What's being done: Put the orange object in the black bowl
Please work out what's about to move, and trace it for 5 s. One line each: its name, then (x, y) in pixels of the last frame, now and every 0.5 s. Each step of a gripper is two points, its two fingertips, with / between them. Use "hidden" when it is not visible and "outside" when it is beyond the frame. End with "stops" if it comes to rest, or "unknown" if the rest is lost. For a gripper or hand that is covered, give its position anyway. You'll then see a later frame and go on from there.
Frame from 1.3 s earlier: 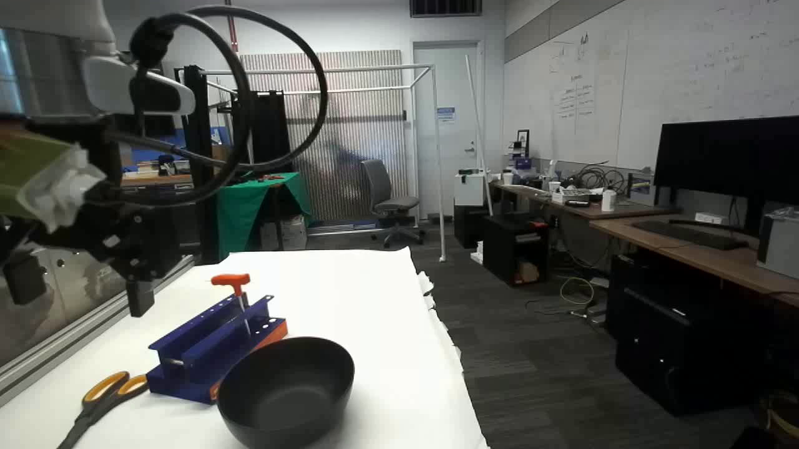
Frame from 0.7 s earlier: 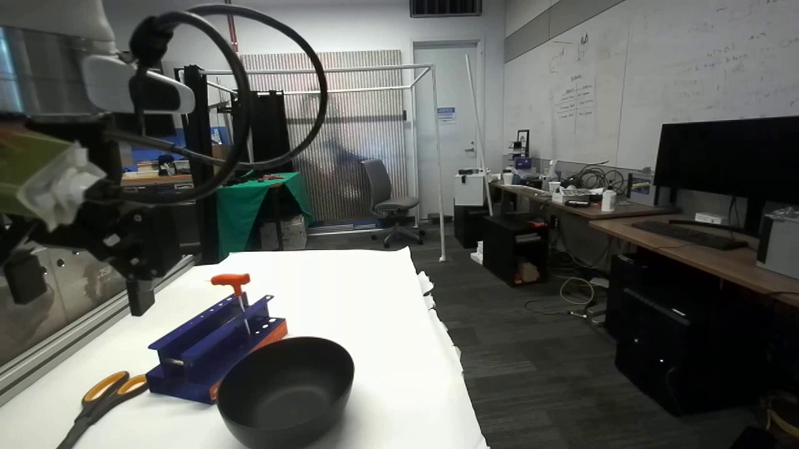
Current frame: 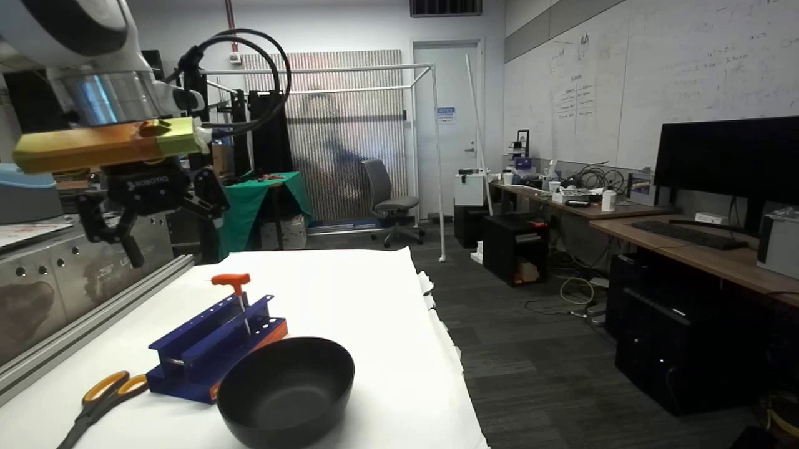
orange T-handle hex key: (236, 298) (236, 298) (236, 298) (236, 298) (238, 293) (245, 293) (259, 307) (273, 321) (271, 341) (271, 358) (281, 358)
gripper: (216, 244)/(145, 264) (248, 252)/(194, 269) (264, 257)/(214, 273) (270, 269)/(223, 284) (254, 281)/(234, 288) (234, 251)/(222, 254) (246, 213)/(233, 216) (279, 285)/(266, 290) (268, 333)/(255, 336) (267, 337)/(241, 340) (264, 318)/(219, 312)

